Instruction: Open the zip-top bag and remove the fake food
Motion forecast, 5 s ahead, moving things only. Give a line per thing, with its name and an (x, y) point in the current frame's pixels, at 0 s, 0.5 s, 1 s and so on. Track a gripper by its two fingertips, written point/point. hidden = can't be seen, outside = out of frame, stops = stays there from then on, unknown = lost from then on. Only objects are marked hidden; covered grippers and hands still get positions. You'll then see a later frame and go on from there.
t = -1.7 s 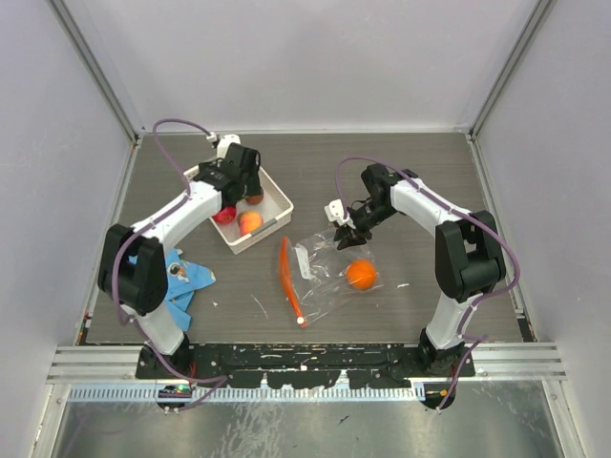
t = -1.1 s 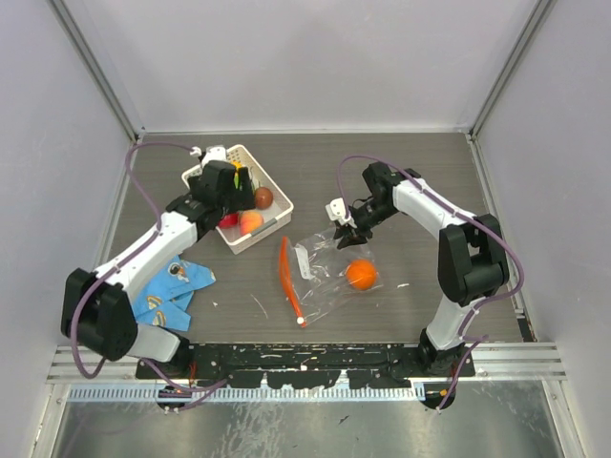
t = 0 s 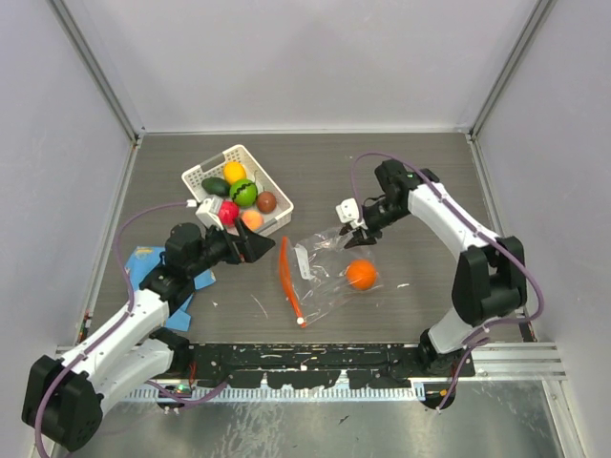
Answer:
fake orange: (361, 274) (361, 274) (361, 274) (355, 277) (341, 277) (340, 277) (339, 277) (338, 278) (332, 280) (326, 282) (321, 283)
robot's left gripper: (251, 241)/(273, 240) (259, 264)/(272, 264) (273, 282)/(281, 283) (284, 284)/(293, 285) (292, 284)/(302, 287) (299, 284)/(310, 288) (299, 282)/(310, 287) (301, 287)/(311, 293) (309, 286)/(322, 296) (309, 285)/(328, 300) (310, 281)/(332, 295)
robot's right gripper: (345, 247)/(340, 236) (368, 284)/(358, 256) (373, 281)/(366, 257) (372, 278)/(370, 270) (359, 277)/(359, 277) (351, 277)/(349, 271) (355, 284)/(347, 260) (351, 283)/(345, 267) (345, 283)/(345, 282) (339, 284)/(339, 284) (334, 287)/(334, 287)

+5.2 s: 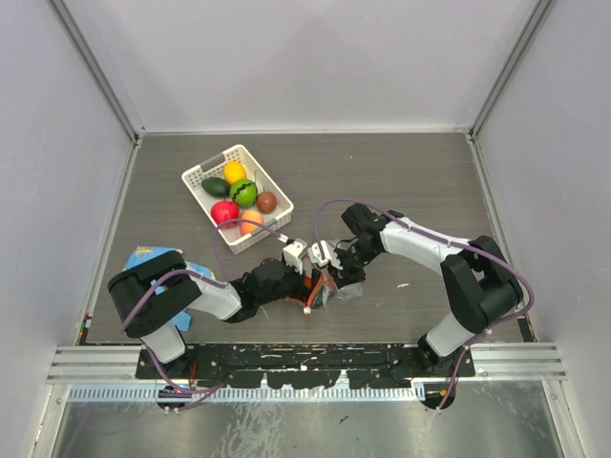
fake orange: (319, 283) (318, 282) (310, 283) (304, 282) (293, 280) (280, 279) (266, 267) (251, 245) (236, 219) (222, 198) (219, 192)
robot's left gripper: (314, 280)/(334, 293) (313, 281)/(330, 291) (308, 281)/(325, 291) (303, 280)/(320, 289) (295, 281)/(313, 289) (274, 280)/(294, 289) (258, 265)/(280, 275) (239, 245)/(263, 254) (229, 225)/(254, 229) (220, 210)/(244, 208) (213, 198)/(237, 191)
robot's right gripper: (334, 288)/(334, 288) (336, 287)/(336, 287) (341, 281)/(340, 281) (344, 277)/(344, 277) (346, 276)/(346, 276) (351, 271)/(351, 270) stops

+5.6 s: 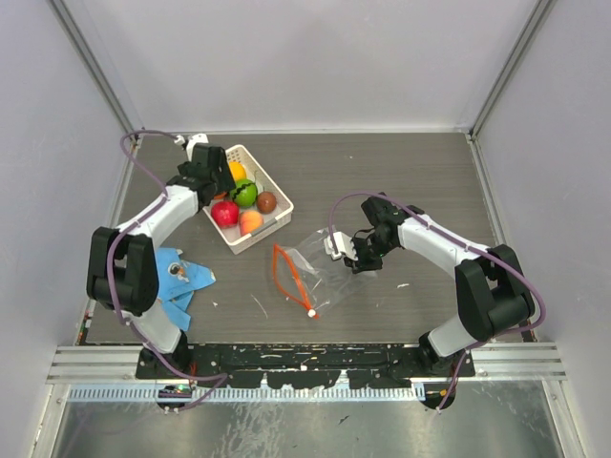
robot's left gripper: (202, 190)/(226, 182) (192, 194)/(223, 183) (186, 191)/(217, 178) (200, 204)/(229, 191) (231, 219)/(253, 213) (249, 241)/(266, 236) (254, 258)/(269, 254) (258, 263)/(270, 259) (262, 264)/(271, 261) (269, 265)/(271, 264) (267, 265)/(268, 264)
robot's right gripper: (354, 272)/(353, 270) (354, 272)/(353, 271) (354, 273)/(353, 271) (354, 274)/(353, 270) (353, 278)/(349, 263) (351, 286)/(345, 270) (353, 283)/(346, 268) (355, 280)/(349, 264) (359, 278)/(354, 263) (359, 277)/(355, 261) (364, 276)/(361, 265)

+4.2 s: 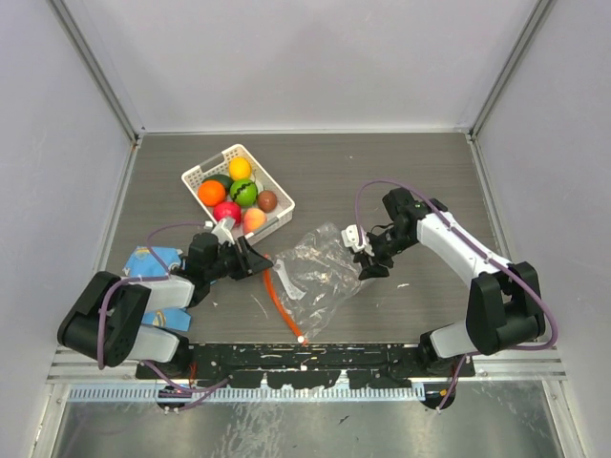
clear zip-top bag with orange zipper: (312, 280) (313, 280) (312, 280) (311, 280) (306, 280) (318, 255) (334, 235) (351, 217) stops
robot's left gripper: (264, 266)/(271, 263) (270, 264)/(270, 264) (266, 264)/(266, 263) (261, 265)/(261, 265) (258, 258)/(259, 258) (269, 235)/(269, 235) (309, 177)/(311, 176) (279, 163)/(305, 161) (220, 181)/(246, 182) (190, 187)/(221, 196) (191, 194)/(221, 205)
robot's right gripper: (359, 278)/(354, 263) (360, 277)/(356, 261) (363, 272)/(363, 269) (364, 270)/(364, 270) (357, 272)/(353, 256) (361, 254)/(359, 236) (365, 246)/(365, 229) (376, 239)/(381, 216) (396, 202)/(423, 181) (399, 157)/(429, 139) (400, 152)/(431, 136)

